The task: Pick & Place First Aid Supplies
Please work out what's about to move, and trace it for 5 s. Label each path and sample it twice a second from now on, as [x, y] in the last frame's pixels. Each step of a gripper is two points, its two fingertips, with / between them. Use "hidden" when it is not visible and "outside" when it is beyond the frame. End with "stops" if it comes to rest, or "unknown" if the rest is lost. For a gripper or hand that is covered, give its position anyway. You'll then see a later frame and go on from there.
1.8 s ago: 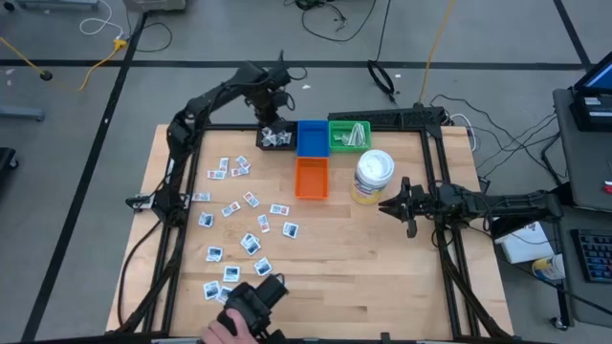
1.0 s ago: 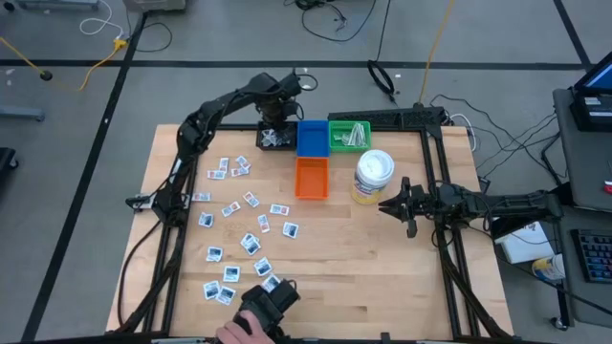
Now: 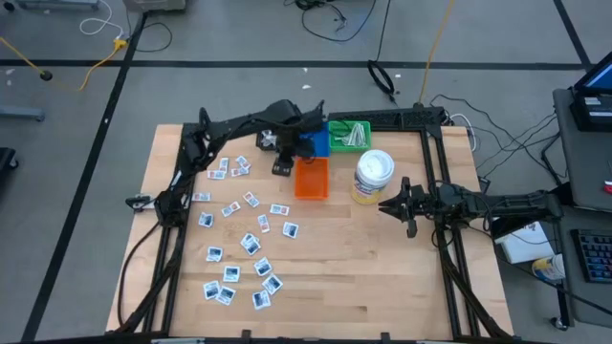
small white ointment packet: [279, 209] [279, 209] [279, 209] hidden hidden hidden hidden hidden hidden hidden [309, 187]
robot's left gripper: [287, 160]/[285, 169] [283, 185]/[279, 195] [278, 198]/[275, 208] [278, 206]/[276, 216] [280, 209]/[279, 214] [273, 202]/[273, 203] [276, 188]/[276, 189] [300, 176]/[300, 176] [310, 179]/[310, 179] [310, 173]/[312, 182] [290, 172]/[299, 178]

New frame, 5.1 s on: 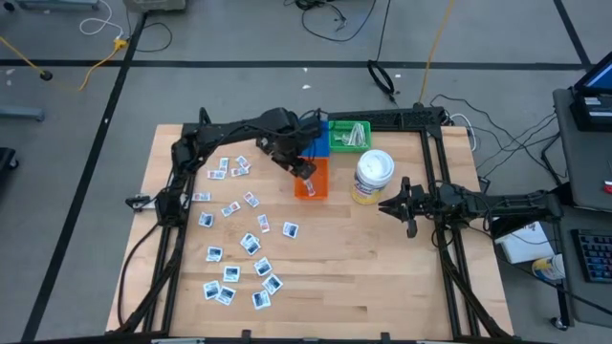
small white ointment packet: [263, 223] [263, 223] [263, 223] [263, 223] [262, 223] [260, 218] [258, 213] hidden hidden hidden [312, 186]
robot's left gripper: [287, 172]/[296, 178] [272, 198]/[283, 200] [256, 217]/[268, 218] [257, 220]/[268, 221] [261, 221]/[265, 221] [266, 215]/[267, 215] [267, 203]/[267, 203] [289, 187]/[289, 187] [307, 176]/[307, 176] [313, 175]/[313, 178] [307, 171]/[308, 181]

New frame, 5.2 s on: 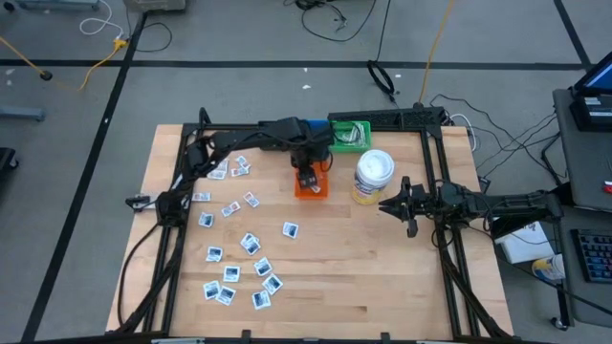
small white ointment packet: [230, 208] [230, 208] [230, 208] [230, 208] [230, 208] [230, 208] [231, 206] hidden hidden hidden [305, 180]
robot's left gripper: [304, 167]/[307, 177] [294, 174]/[299, 183] [263, 187]/[269, 196] [233, 199]/[241, 208] [236, 204]/[244, 211] [234, 203]/[241, 210] [237, 208]/[238, 208] [246, 202]/[246, 202] [265, 191]/[266, 191] [296, 179]/[296, 179] [309, 176]/[310, 176]

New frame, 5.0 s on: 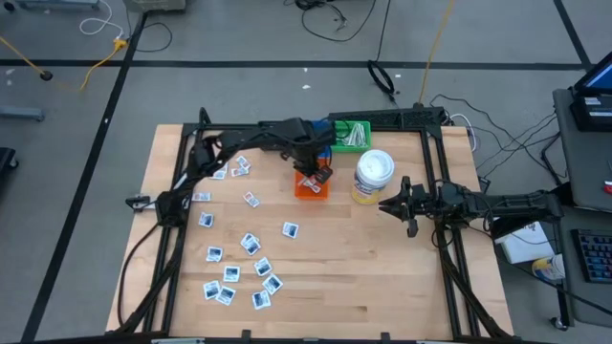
robot's left gripper: [309, 176]/[310, 176] [310, 174]/[315, 177] [299, 166]/[310, 170] [289, 170]/[298, 173] [263, 185]/[275, 187] [245, 196]/[258, 197] [247, 204]/[259, 205] [249, 205]/[257, 205] [254, 204]/[254, 204] [252, 201]/[257, 201] [243, 199]/[253, 197]

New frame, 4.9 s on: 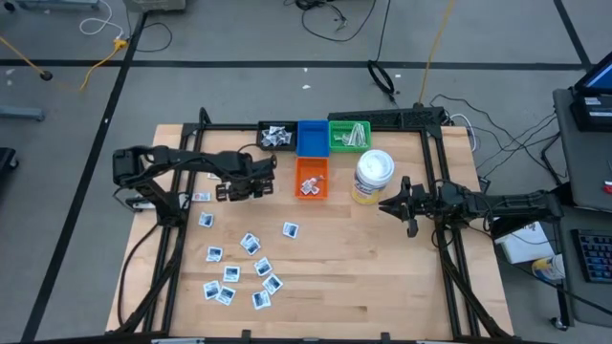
robot's left gripper: [244, 199]/[255, 197] [248, 198]/[255, 197] [251, 198]/[251, 198] [241, 195]/[241, 195] [250, 188]/[250, 188] [289, 175]/[289, 175] [306, 176]/[306, 176] [307, 178]/[311, 179] [305, 174]/[316, 179] [295, 175]/[302, 184] [253, 182]/[261, 192]

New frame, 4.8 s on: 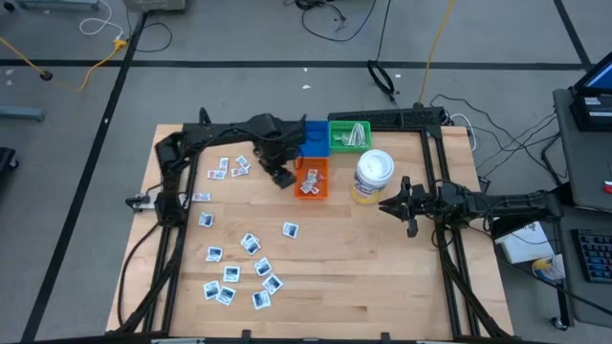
small white ointment packet: [201, 197] [201, 197] [201, 197] [201, 197] [201, 197] [201, 197] [204, 192] [208, 182] [226, 172] [254, 165] [288, 163]
robot's left gripper: [272, 177]/[279, 186] [227, 191]/[236, 199] [202, 200]/[215, 204] [196, 192]/[210, 193] [197, 196]/[211, 195] [206, 195]/[209, 195] [213, 193]/[213, 193] [212, 180]/[212, 180] [211, 172]/[211, 172] [252, 163]/[252, 163] [292, 161]/[292, 161]

